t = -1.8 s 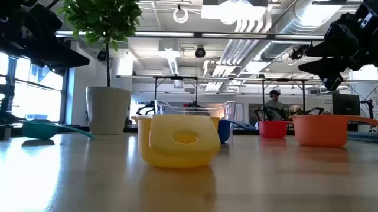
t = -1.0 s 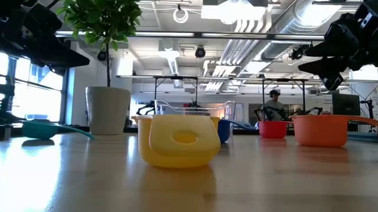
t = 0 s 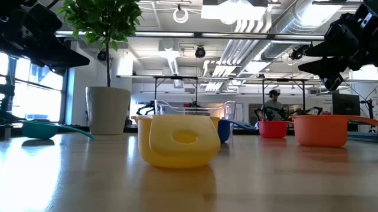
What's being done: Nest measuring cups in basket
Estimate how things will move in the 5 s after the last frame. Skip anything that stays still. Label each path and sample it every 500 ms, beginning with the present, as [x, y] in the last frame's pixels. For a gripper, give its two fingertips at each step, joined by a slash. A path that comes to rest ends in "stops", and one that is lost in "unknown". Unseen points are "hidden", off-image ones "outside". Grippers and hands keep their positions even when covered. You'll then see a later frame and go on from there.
robot's right gripper: [305, 56]/[299, 68] [305, 56]/[299, 69] [305, 56]/[299, 68] [303, 57]/[298, 69] [301, 52]/[296, 64] outside/[300, 8] outside/[308, 1] outside [270, 32]/[278, 36] [271, 65]/[278, 67] [278, 83]/[284, 85]

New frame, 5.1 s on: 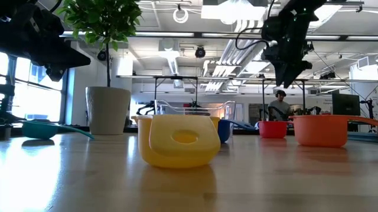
red measuring cup: [275, 129] [275, 129] [275, 129] [275, 129] [275, 129] [278, 127] [284, 117] [296, 94] [314, 82] [326, 99] [323, 109]
robot's right gripper: [278, 89]/[285, 91] [281, 111]/[289, 112] [279, 120]/[287, 121] [278, 121]/[287, 123] [279, 124]/[288, 125] [284, 134]/[288, 134] [289, 127]/[290, 127] [296, 100]/[296, 100] [310, 94]/[311, 94] [322, 114]/[322, 114] [319, 118]/[319, 118]

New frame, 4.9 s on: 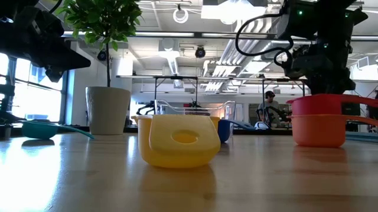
red measuring cup: [324, 108] [323, 112] [322, 116] [321, 122] [320, 125] stops
robot's left gripper: [91, 64]/[91, 63] [91, 64]/[91, 63] [91, 64]/[91, 64] [93, 59]/[92, 58] [95, 52]/[94, 51] [95, 24]/[93, 19] outside [123, 1]/outside [158, 26]/[157, 23] [184, 40]/[183, 37] [201, 71]/[199, 70]
robot's right gripper: [319, 118]/[319, 118] [318, 118]/[321, 119] [312, 107]/[316, 108] [284, 83]/[288, 86] [265, 56]/[269, 60] [260, 52]/[266, 56] [244, 39]/[248, 44] [227, 21]/[231, 28] [219, 11]/[221, 18] [219, 18]/[221, 23] [222, 28]/[225, 33]

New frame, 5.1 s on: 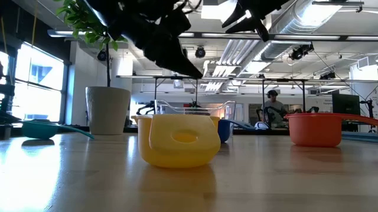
blue measuring cup: [220, 130] [220, 130] [218, 128] [216, 126] [215, 126] [218, 128] [222, 127] [226, 129] [229, 130] stops
robot's left gripper: [202, 78]/[201, 77] [211, 97]/[210, 97] [209, 114]/[208, 116] [207, 116]/[205, 118] [206, 125]/[205, 127] [217, 113]/[217, 113] [218, 113]/[218, 113] [222, 109]/[222, 109] [223, 109]/[221, 110] [217, 103]/[215, 105] [186, 83]/[185, 84]
robot's right gripper: [222, 29]/[225, 33] [225, 34]/[228, 38] [225, 35]/[228, 39] [225, 35]/[228, 39] [225, 35]/[228, 39] [232, 44]/[235, 48] [237, 49]/[241, 54] [245, 67]/[249, 71] [243, 74]/[249, 78] [237, 70]/[243, 75] [225, 67]/[233, 76]

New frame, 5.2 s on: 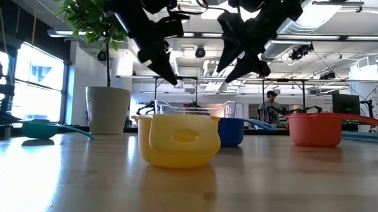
blue measuring cup: [231, 131] [231, 131] [231, 131] [233, 131] [236, 115] [274, 84] [302, 87] [312, 96] [314, 107] [316, 118] [317, 121]
robot's left gripper: [177, 82]/[177, 83] [166, 75]/[166, 75] [166, 72]/[167, 73] stops
robot's right gripper: [218, 75]/[226, 84] [219, 98]/[227, 105] [229, 117]/[237, 122] [234, 128]/[237, 130] [236, 118]/[237, 119] [271, 88]/[271, 88] [291, 88]/[291, 88] [299, 97]/[299, 97] [304, 106]/[304, 106] [304, 106]/[302, 106] [287, 91]/[287, 93]

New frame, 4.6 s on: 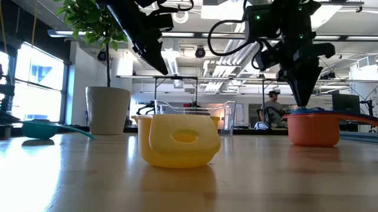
yellow measuring cup: [178, 140] [178, 140] [178, 140] [178, 140] [178, 140] [178, 140] [176, 139] [151, 131] [150, 117] [191, 101] [210, 100]
robot's left gripper: [166, 73]/[167, 73] [167, 71]/[168, 70] [155, 66]/[156, 63] [142, 46]/[143, 39] [153, 56]/[156, 41] [156, 110]/[160, 101] [155, 132]/[159, 125] [150, 152]/[152, 149] [156, 149]/[156, 149] [199, 118]/[199, 118] [205, 115]/[205, 114]
robot's right gripper: [303, 106]/[301, 106] [281, 86]/[282, 87] [262, 44]/[265, 47] [269, 15]/[273, 20] [278, 1]/[282, 7] [278, 1]/[282, 7] [279, 3]/[283, 8] [279, 4]/[283, 9] [273, 4]/[278, 9] [263, 19]/[268, 23] [248, 38]/[252, 40]

